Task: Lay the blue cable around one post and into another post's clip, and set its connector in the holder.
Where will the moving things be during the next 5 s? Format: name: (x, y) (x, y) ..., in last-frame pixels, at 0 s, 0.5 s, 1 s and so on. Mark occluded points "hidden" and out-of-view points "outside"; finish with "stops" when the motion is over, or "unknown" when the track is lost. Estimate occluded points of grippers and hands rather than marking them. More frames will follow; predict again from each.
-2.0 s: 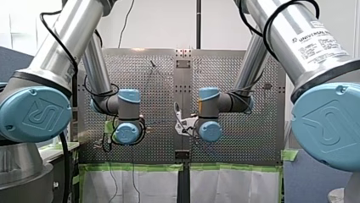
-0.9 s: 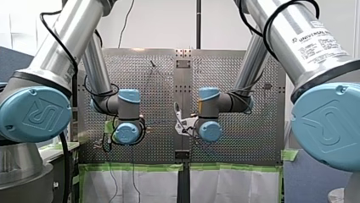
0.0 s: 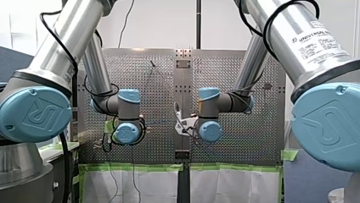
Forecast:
blue cable: (133, 155) (132, 156) (130, 158) (130, 158) (130, 158) (131, 154) (131, 150) (132, 146) (139, 141) (140, 135) (140, 129)
robot's left gripper: (141, 124) (141, 125) (141, 127) (141, 127) (141, 127) (132, 132) (128, 130) (137, 114) (138, 100) (140, 82) (139, 62)
robot's right gripper: (195, 120) (196, 122) (197, 127) (197, 127) (197, 127) (195, 128) (191, 106) (192, 91) (193, 70) (193, 61) (192, 53)

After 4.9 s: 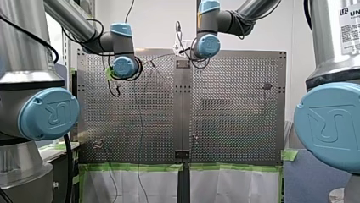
blue cable: (140, 130) (141, 126) (138, 123) (137, 122) (137, 121) (132, 121) (126, 123) (127, 124) (130, 125) (134, 127) (136, 125)
robot's left gripper: (139, 66) (140, 56) (138, 49) (140, 52) (139, 52) (134, 58) (136, 58) (136, 64) (140, 68) (142, 72) (143, 72)
robot's right gripper: (192, 54) (192, 46) (194, 42) (192, 42) (191, 36) (191, 32) (189, 40) (191, 45) (196, 49) (205, 63) (211, 72)

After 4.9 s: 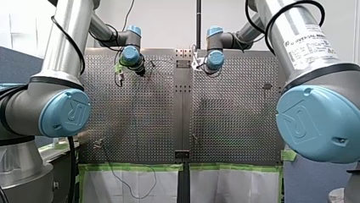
blue cable: (136, 126) (139, 123) (142, 119) (141, 115) (153, 111) (161, 112) (167, 115) (171, 118) (172, 121) (172, 123) (171, 124)
robot's right gripper: (209, 70) (213, 78) (218, 88) (229, 112) (243, 134) (252, 156) (255, 164) (255, 169) (254, 178) (251, 196) outside

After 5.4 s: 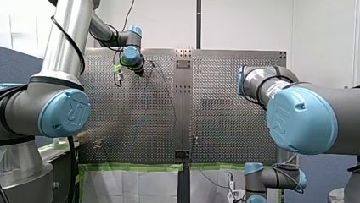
robot's left gripper: (141, 72) (141, 72) (141, 72) (141, 72) (143, 73) (142, 71) (142, 73) (135, 66) (126, 51) (129, 31) (136, 42)
robot's right gripper: (250, 196) (251, 182) (247, 166) (246, 149) (245, 138) stops

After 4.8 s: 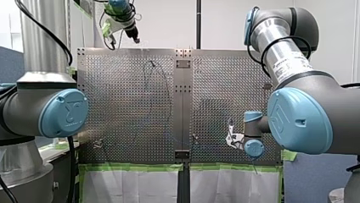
robot's left gripper: (134, 36) (137, 42) (138, 42) (138, 42) (138, 42) (139, 42) (137, 42) (132, 41) (134, 41) (144, 48) (155, 64)

